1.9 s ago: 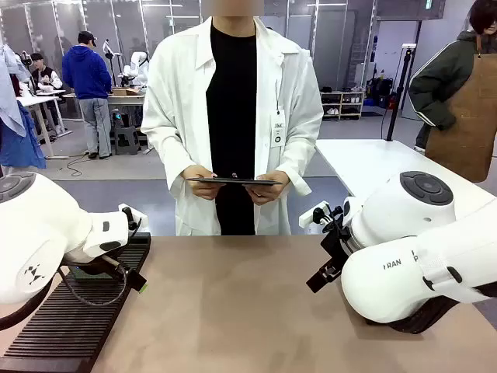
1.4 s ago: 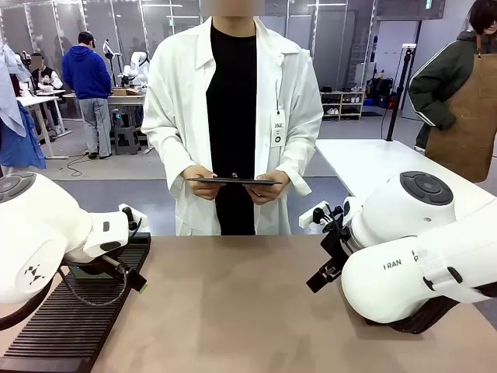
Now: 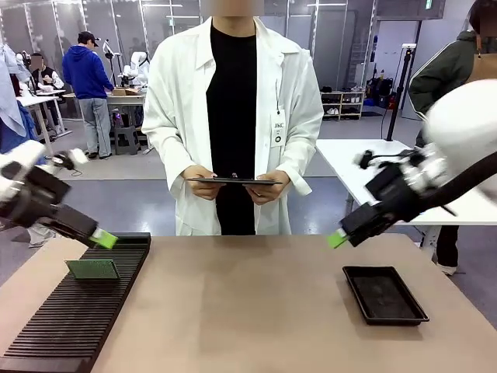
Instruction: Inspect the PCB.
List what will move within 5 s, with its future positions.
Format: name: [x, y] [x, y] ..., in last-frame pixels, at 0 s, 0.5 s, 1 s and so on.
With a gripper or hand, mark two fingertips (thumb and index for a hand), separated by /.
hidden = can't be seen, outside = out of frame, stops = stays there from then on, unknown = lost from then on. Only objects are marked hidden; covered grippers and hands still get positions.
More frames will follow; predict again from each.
robot's left gripper: [111, 243]/[97, 242] [1, 237]/[13, 249] outside outside outside outside outside [42, 267]/[48, 233] [46, 269]/[52, 235] [45, 273]/[57, 238] [63, 273]/[78, 242]
robot's right gripper: [354, 245]/[335, 244] [438, 258]/[435, 235] [488, 274]/[492, 248] [495, 280]/outside stops

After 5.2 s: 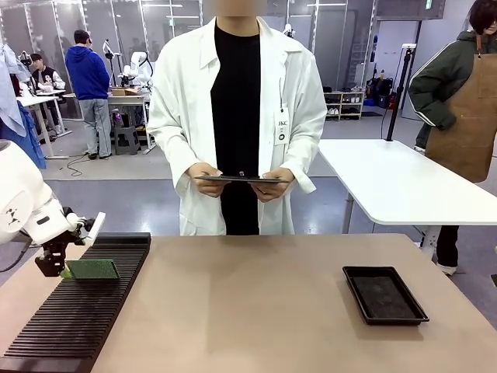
green circuit board: [92, 270] [92, 270] [92, 270] [94, 267] [100, 257] [107, 246] [113, 237] [116, 234] [142, 218] [153, 211] [159, 206]
hand on the left: [222, 173]/[231, 183] [223, 174]/[231, 184] [225, 175]/[231, 184] [226, 173]/[233, 183] [225, 174]/[230, 184] [223, 174]/[227, 186] [221, 175]/[225, 187] [219, 173]/[225, 185] [221, 172]/[227, 184] [219, 173]/[224, 185] [215, 174]/[220, 186]
hand on the right: [263, 175]/[252, 184] [265, 176]/[254, 185] [268, 177]/[257, 186] [269, 174]/[258, 184] [268, 173]/[259, 186] [266, 172]/[261, 187] [265, 171]/[262, 188] [263, 170]/[262, 186] [268, 170]/[265, 186] [267, 171]/[265, 187] [265, 172]/[263, 189]
robot's left gripper: [66, 275]/[81, 245] [72, 279]/[83, 258] [79, 275]/[81, 271] [77, 275]/[78, 274] [72, 260]/[73, 260] [80, 251]/[80, 251] [113, 252]/[113, 252] [113, 253]/[113, 253] [140, 230]/[140, 230] [165, 212]/[165, 213] [166, 208]/[167, 209]

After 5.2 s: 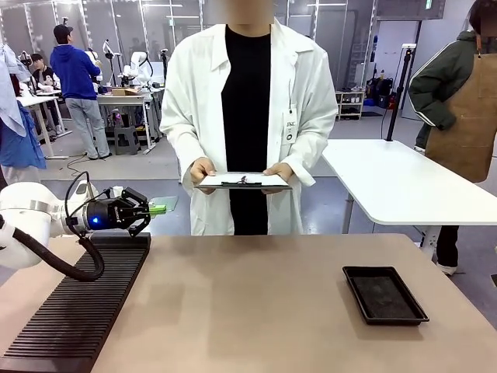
green circuit board: [162, 204] [162, 204] [162, 204] [162, 204] [162, 204] [162, 204] [162, 204] [162, 204] [161, 203] [163, 200] [174, 191]
clipboard with paper: [243, 181] [241, 184] [239, 184] [240, 186] [240, 187] [239, 189] [242, 188] [246, 191] [248, 191] [250, 192] [252, 195]
red pen: [243, 180] [241, 183] [239, 184] [242, 186] [243, 187] [240, 189] [243, 188] [247, 193] [249, 193] [251, 194] [253, 197]
hand on the left: [214, 174]/[218, 186] [211, 176]/[215, 190] [207, 174]/[206, 188] [176, 183]/[178, 196] [158, 191]/[162, 202] [158, 197]/[163, 204] [158, 198]/[162, 204] [158, 198]/[162, 204] [159, 197]/[162, 204] [163, 194]/[166, 204] [172, 186]/[175, 199]
hand on the right: [264, 173]/[262, 190] [261, 174]/[259, 190] [257, 174]/[257, 187] [257, 174]/[257, 186] [256, 174]/[257, 186] [256, 175]/[258, 188] [263, 176]/[264, 188] [270, 179]/[271, 191] [272, 179]/[273, 191] stops
robot's left gripper: [166, 208]/[166, 209] [166, 208]/[166, 209] [166, 208]/[166, 209] [166, 208]/[166, 209] [166, 208]/[166, 209] [166, 208]/[166, 209] [166, 208]/[166, 209] [166, 208]/[166, 209] [164, 201]/[166, 216] [162, 198]/[166, 219] [158, 193]/[163, 224]

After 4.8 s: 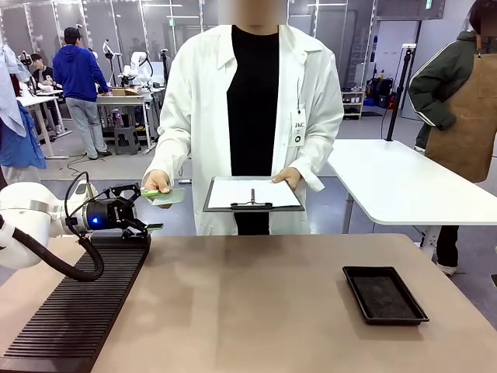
green circuit board: [167, 197] [184, 183] [209, 164] [233, 155] [245, 161] [253, 162] [256, 156] [259, 150] [262, 149] stops
clipboard with paper: [252, 194] [252, 196] [248, 194] [246, 192] [248, 189] [254, 188] [256, 188] [259, 185] [263, 186] [265, 191] [266, 197]
red pen: [253, 196] [252, 198] [248, 196] [246, 194] [249, 189] [255, 189] [257, 189] [260, 187] [265, 188] [266, 192] [266, 197]
hand on the left: [167, 191]/[171, 204] [179, 178]/[180, 192] [201, 158]/[203, 169] [220, 149]/[225, 157] [228, 155]/[232, 163] [234, 153]/[240, 161] [236, 146]/[245, 156] [247, 141]/[253, 152] [252, 142]/[255, 151] [249, 145]/[254, 153] [244, 148]/[251, 155]
hand on the right: [273, 180]/[276, 193] [273, 182]/[276, 194] [271, 181]/[274, 192] [270, 179]/[273, 191] [272, 177]/[275, 189] [276, 176]/[279, 188] [279, 176]/[282, 188] [283, 174]/[284, 187] [287, 175]/[289, 188] [286, 178]/[288, 191] [284, 182]/[286, 194]
robot's left gripper: [158, 194]/[163, 224] [158, 193]/[163, 224] [158, 193]/[163, 224] [158, 193]/[163, 224] [103, 197]/[111, 232] outside/[16, 279] outside/[3, 289] stops

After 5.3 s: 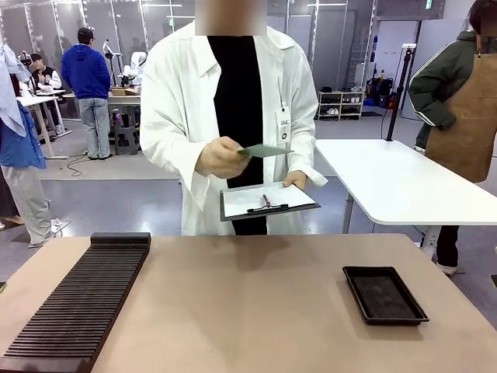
green circuit board: [266, 151] [272, 188] [278, 195] [290, 188] stops
clipboard with paper: [266, 200] [258, 203] [259, 202] [267, 199] [274, 200] [277, 199] stops
red pen: [266, 200] [258, 204] [258, 202] [268, 199] [273, 200] [277, 200] stops
hand on the left: [241, 150]/[250, 157] [258, 184]/[255, 194] [265, 190]/[260, 202] [277, 182]/[273, 196] [279, 182]/[276, 194] [281, 182]/[279, 195] stops
hand on the right: [283, 184]/[285, 196] [278, 183]/[280, 195] [279, 185]/[280, 196] [283, 181]/[287, 193] [292, 182]/[294, 194] stops
robot's right gripper: [495, 282]/outside [495, 282]/outside [495, 282]/outside [459, 260]/[464, 222] [397, 236]/[398, 189] [336, 229]/[331, 181] [306, 220]/[303, 173] [292, 219]/[291, 173] [283, 199]/[283, 189] [282, 198]/[282, 188] [282, 194]/[282, 193]

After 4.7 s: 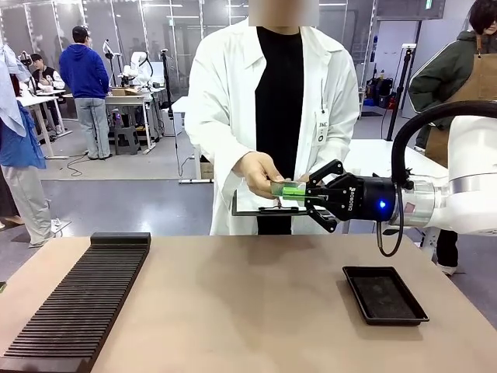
green circuit board: [293, 189] [293, 192] [293, 192] [293, 192] [293, 192] [293, 192] [293, 192] [303, 194] [346, 202] [381, 221] [384, 256]
clipboard with paper: [280, 202] [277, 200] [276, 200] [277, 200] [274, 201] [266, 199] [261, 198] [264, 197] [255, 190] [249, 184] [221, 184]
red pen: [279, 202] [277, 200] [276, 200] [277, 200] [274, 201] [266, 200] [261, 199] [263, 198] [248, 187] [229, 159] [221, 158]
hand on the left: [281, 181]/[279, 197] [280, 183]/[276, 200] [280, 183]/[276, 200] [280, 183]/[276, 200] [276, 170]/[274, 202] [260, 161]/[265, 201] [252, 164]/[260, 198] [249, 170]/[257, 189] [257, 185]/[248, 188] [231, 156]/[229, 161] [223, 156]/[222, 163]
hand on the right: [297, 182]/[300, 195] [294, 182]/[297, 194] [294, 182]/[297, 194] [294, 182]/[297, 194] [291, 182]/[294, 194] [283, 181]/[287, 193] [279, 180]/[283, 193] [285, 180]/[288, 194] [282, 177]/[284, 193] [276, 174]/[277, 191] [250, 172]/[252, 191]
robot's right gripper: [282, 194]/[282, 192] [282, 197]/[282, 196] [282, 197]/[282, 195] [282, 197]/[282, 195] [282, 196]/[282, 195] [282, 196]/[282, 195] [282, 196]/[282, 195] [285, 199]/[285, 198] [345, 210]/[345, 209] [377, 234]/[377, 233] [381, 266]/[381, 265]

